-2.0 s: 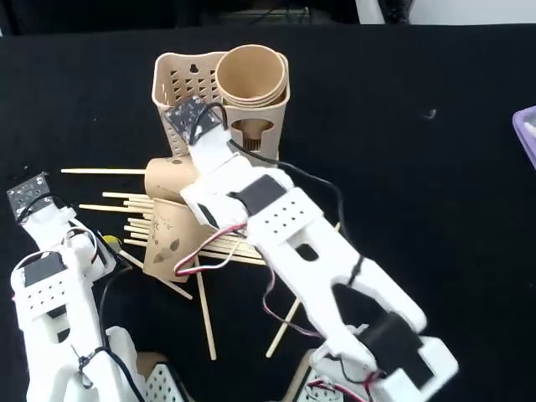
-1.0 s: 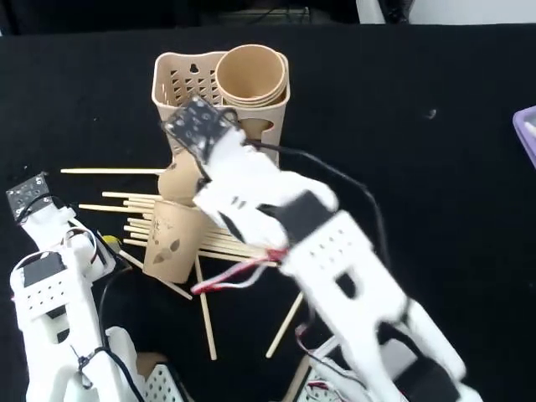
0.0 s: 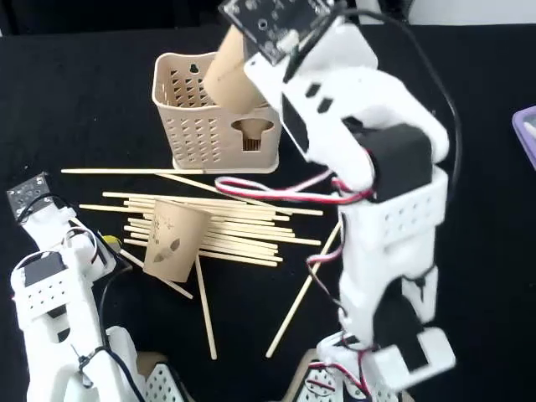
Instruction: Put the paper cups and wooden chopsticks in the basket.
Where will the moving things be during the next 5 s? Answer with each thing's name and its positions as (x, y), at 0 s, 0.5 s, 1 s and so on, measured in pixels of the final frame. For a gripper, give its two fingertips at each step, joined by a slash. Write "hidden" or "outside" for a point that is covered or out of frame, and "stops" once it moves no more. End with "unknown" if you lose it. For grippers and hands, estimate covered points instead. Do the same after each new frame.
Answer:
brown paper cup: (243, 67) (254, 73) (259, 75) (254, 69) (250, 75) (250, 71) (251, 72) (248, 58) (185, 50) (170, 59) (172, 70)
right gripper: (271, 64)/(265, 71) (279, 63)/(272, 69) (281, 61)/(274, 67) (276, 58)/(270, 64) (270, 63)/(264, 69) (270, 60)/(263, 66) (271, 61)/(264, 67) (265, 44)/(246, 58) (295, 11)/(265, 21) (286, 20)/(251, 29) (245, 36)/(207, 46)

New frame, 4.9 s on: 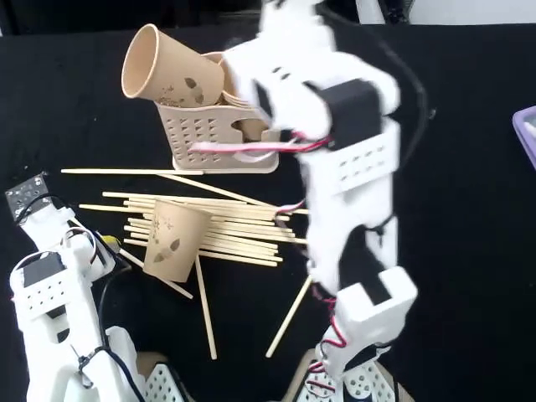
brown paper cup: (172, 70) (172, 70) (174, 66) (175, 65) (175, 65) (172, 69) (173, 64) (194, 51) (232, 45) (245, 50) (249, 70)
right gripper: (268, 35)/(231, 45) (155, 40)/(111, 49) (167, 36)/(128, 39) (170, 38)/(146, 44) (157, 36)/(146, 40) (161, 35)/(152, 38) (180, 26)/(171, 26) (214, 13)/(204, 11) (262, 8)/(252, 6) (276, 14)/(266, 13) (292, 26)/(274, 28)

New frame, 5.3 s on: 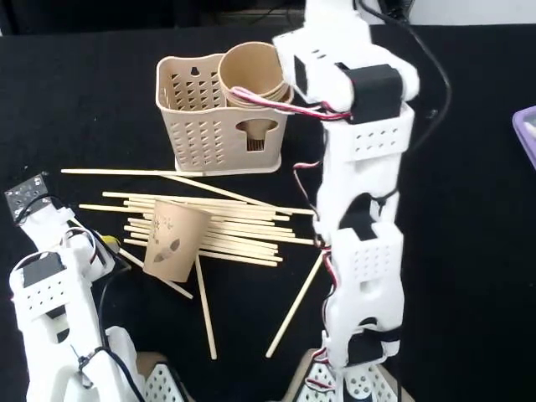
brown paper cup: (176, 240) (176, 240) (176, 240) (176, 240) (166, 239) (164, 239) (173, 244) (196, 256) stops
left gripper: (118, 245)/(106, 234) (118, 245)/(106, 234) (95, 236)/(81, 229) (89, 239)/(75, 233) (90, 240)/(75, 234) (118, 232)/(103, 225) (149, 227)/(134, 220) (180, 232)/(162, 225) (186, 233)/(167, 226) stops
right gripper: (308, 33)/(283, 37) (376, 53)/(340, 58) (286, 166)/(257, 181) (227, 211)/(203, 231) (204, 221)/(183, 239) (204, 220)/(183, 239) (219, 215)/(195, 230) (235, 213)/(211, 228) (232, 217)/(208, 236) (230, 220)/(206, 241) (226, 232)/(205, 256)

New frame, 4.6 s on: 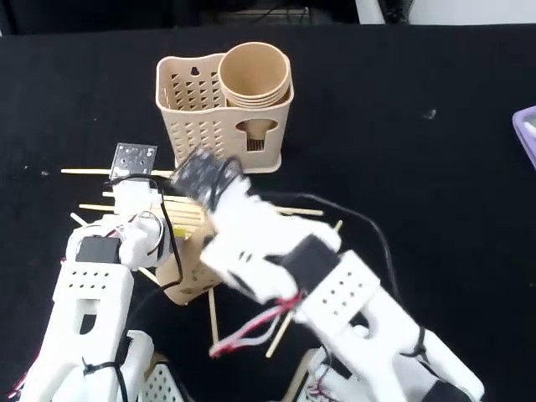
brown paper cup: (197, 260) (197, 260) (200, 258) (203, 256) (234, 219) (288, 126) (298, 52) (263, 52) (258, 55) (253, 80) (253, 80)
wooden chopstick: (210, 282) (210, 282) (212, 280) (214, 278) (220, 274) (226, 271) stops
left gripper: (187, 233)/(168, 226) (187, 233)/(168, 226) (187, 233)/(168, 226) (187, 233)/(168, 226) (186, 237)/(167, 229) (174, 241)/(157, 232) (154, 234)/(138, 226) stops
right gripper: (230, 221)/(206, 241) (224, 234)/(204, 260) (224, 238)/(209, 257) (224, 242)/(213, 254) (255, 213)/(246, 220) (305, 129)/(297, 136) (309, 56)/(300, 64) (275, 55)/(267, 62) (269, 52)/(258, 62) (274, 41)/(249, 57) (295, 44)/(268, 63)

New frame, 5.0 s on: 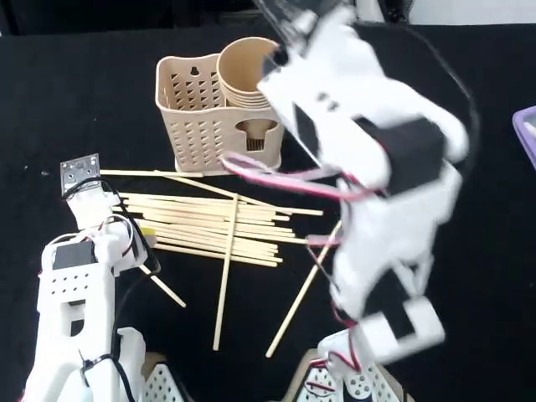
wooden chopstick: (226, 271) (226, 271) (226, 271) (226, 271) (226, 270) (236, 280) (256, 294) (253, 283) (248, 267) (226, 226) (186, 147)
wooden chopstick: (305, 289) (305, 289) (305, 289) (305, 289) (305, 289) (305, 289) (305, 287) (296, 276) (276, 259) (240, 219) (190, 141)
left gripper: (154, 234)/(138, 226) (182, 254)/(162, 243) (232, 267)/(207, 251) (249, 276)/(220, 257) (241, 270)/(226, 259) (256, 272)/(247, 265) (300, 288)/(279, 272) (305, 285)/(279, 264) (278, 263)/(269, 255) (241, 224)/(234, 218) (192, 134)/(181, 130)
right gripper: (295, 44)/(268, 63) (348, 174)/(319, 189) (376, 207)/(349, 209) (390, 217)/(364, 214) (406, 219)/(380, 213) (430, 227)/(409, 217) (457, 238)/(441, 224) (460, 240)/(443, 226) (460, 240)/(443, 226) (454, 234)/(435, 221) (437, 225)/(416, 214)

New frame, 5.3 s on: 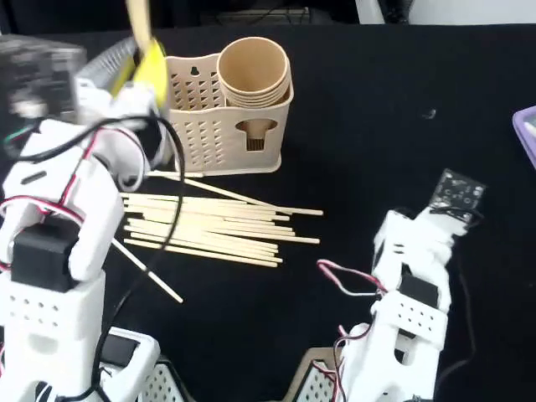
wooden chopstick: (151, 71) (176, 38) (183, 53) (194, 85) (208, 116) (214, 126) stops
wooden chopstick: (151, 67) (176, 35) (184, 50) (192, 80) (193, 99) stops
left gripper: (154, 39)/(137, 37) (176, 0)/(159, 0) (184, 12)/(163, 14) (139, 26)/(110, 33) (125, 151)/(97, 143) (149, 242)/(122, 218) (159, 255)/(130, 225) (159, 256)/(132, 221) (142, 250)/(132, 226) (159, 256)/(147, 229) (184, 265)/(165, 232)
right gripper: (419, 219)/(398, 209) (405, 215)/(383, 208) stops

